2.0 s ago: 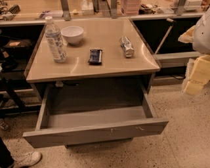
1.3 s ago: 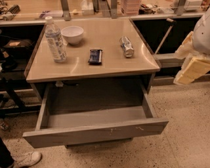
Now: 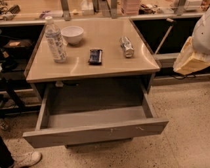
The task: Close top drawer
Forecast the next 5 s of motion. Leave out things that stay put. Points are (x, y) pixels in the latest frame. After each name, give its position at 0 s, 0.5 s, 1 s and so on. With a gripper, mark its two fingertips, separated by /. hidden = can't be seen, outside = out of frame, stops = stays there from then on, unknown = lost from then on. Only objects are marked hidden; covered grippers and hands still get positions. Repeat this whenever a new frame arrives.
robot gripper with yellow fingers: (175, 71)/(174, 67) (173, 77)/(173, 73) (168, 95)/(168, 92) (166, 104)/(166, 100) (164, 114)/(164, 111) (160, 128)/(160, 125) (158, 133)/(158, 130) (151, 136)/(151, 132) (143, 138)/(143, 135) (140, 136)/(140, 133) (138, 134)/(138, 131)

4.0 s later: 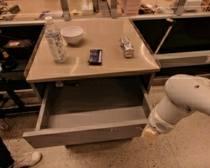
gray wooden drawer: (95, 111) (95, 111) (95, 110) (95, 110) (95, 110) (95, 109) (95, 99) (95, 98) stops
robot gripper with yellow fingers: (143, 138)/(143, 135) (140, 136)/(140, 133) (138, 134)/(138, 131) (136, 134)/(137, 129) (136, 137)/(137, 127) (135, 140)/(138, 125) (135, 150)/(139, 115) (134, 147)/(138, 118) (135, 142)/(138, 122) (135, 138)/(137, 126) (136, 133)/(136, 130)

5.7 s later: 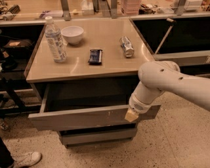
gray wooden drawer: (94, 98) (94, 98) (94, 97) (94, 97) (94, 96) (94, 91) (94, 89) stops
robot gripper with yellow fingers: (127, 120)/(127, 117) (126, 119)/(126, 116) (125, 118)/(125, 115) (124, 119)/(125, 114) (122, 124)/(125, 110) (121, 130)/(127, 103) (121, 129)/(126, 105) (123, 121)/(125, 112) (124, 117)/(124, 115) (123, 114)/(123, 112) (121, 110)/(121, 108)

